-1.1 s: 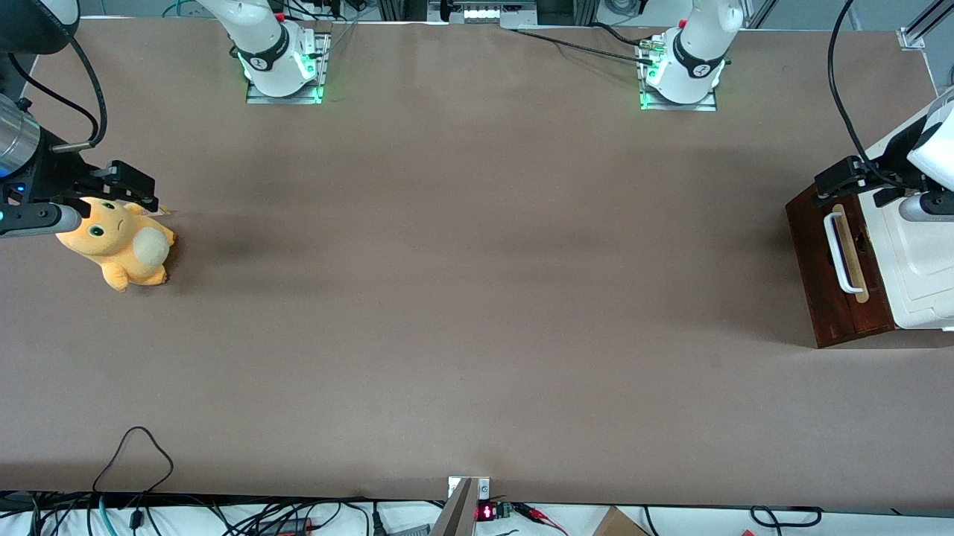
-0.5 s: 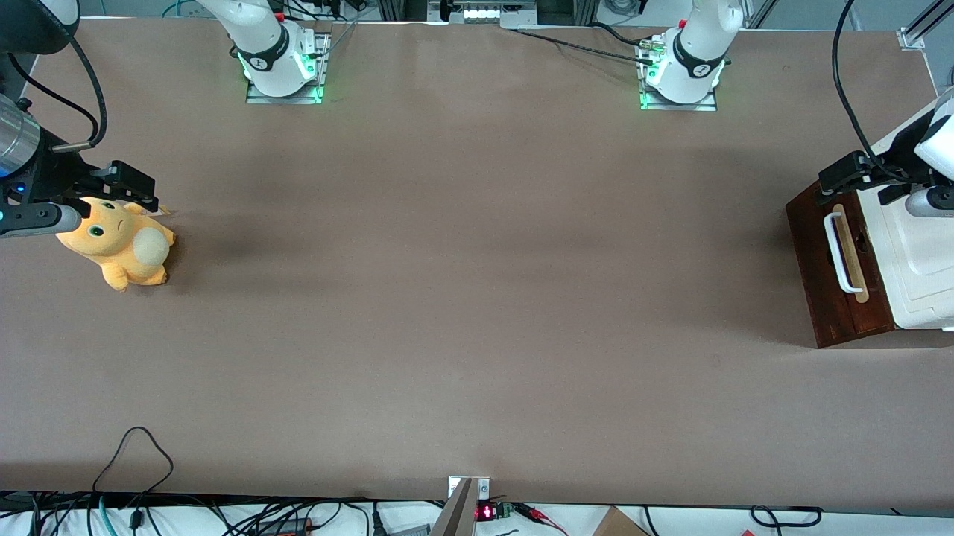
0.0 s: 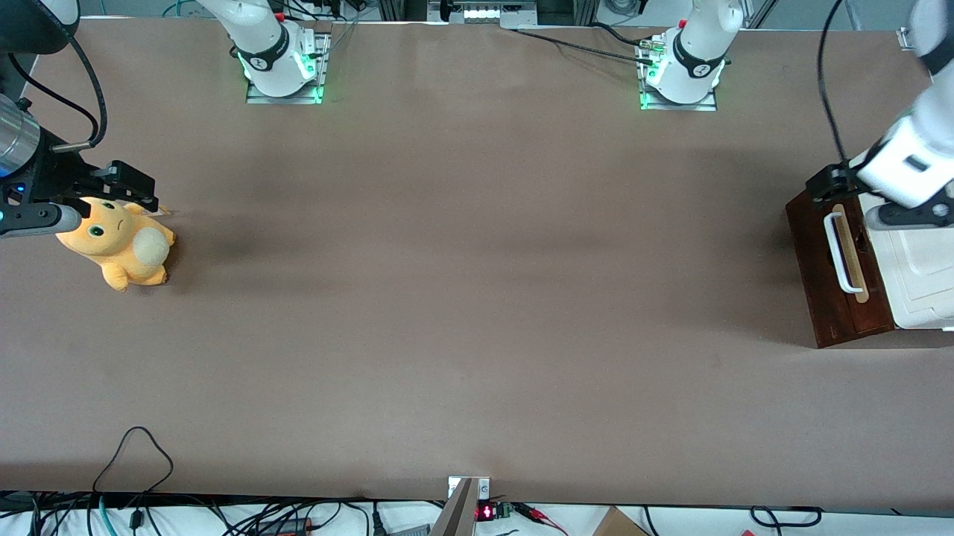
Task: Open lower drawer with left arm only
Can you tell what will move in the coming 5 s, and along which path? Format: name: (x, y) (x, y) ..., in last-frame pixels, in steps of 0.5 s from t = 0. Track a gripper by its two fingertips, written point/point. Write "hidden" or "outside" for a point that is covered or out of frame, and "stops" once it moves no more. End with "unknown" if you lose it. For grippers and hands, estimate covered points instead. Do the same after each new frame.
gripper: (817, 203)/(883, 199) (803, 225)/(867, 209) (791, 221)/(840, 207) (793, 218)/(842, 212) (800, 237)/(840, 232) (815, 242)/(844, 233) (834, 246)/(859, 238) (836, 251)/(855, 245) (841, 251)/(858, 245) stops

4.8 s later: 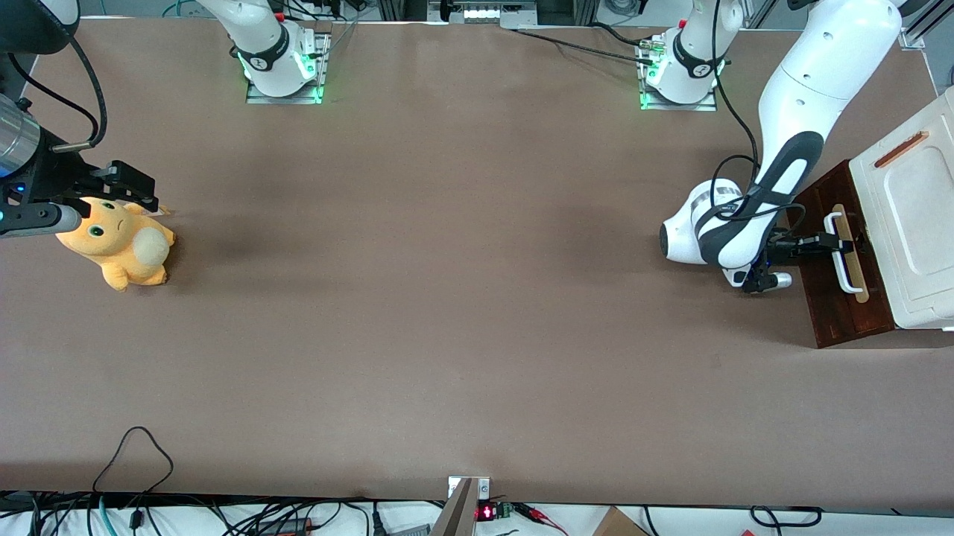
dark wooden drawer with white handle: (891, 252) (891, 252) (888, 252) (867, 254) (851, 255) stops
gripper: (843, 250)/(855, 246) (848, 249)/(855, 247) (849, 249)/(853, 248) (830, 252)/(833, 251) (808, 254)/(810, 253) (795, 260)/(802, 258) (767, 262)/(794, 253) (750, 259)/(801, 252) (766, 223)/(830, 218) (788, 198)/(848, 197) (789, 187)/(849, 188)

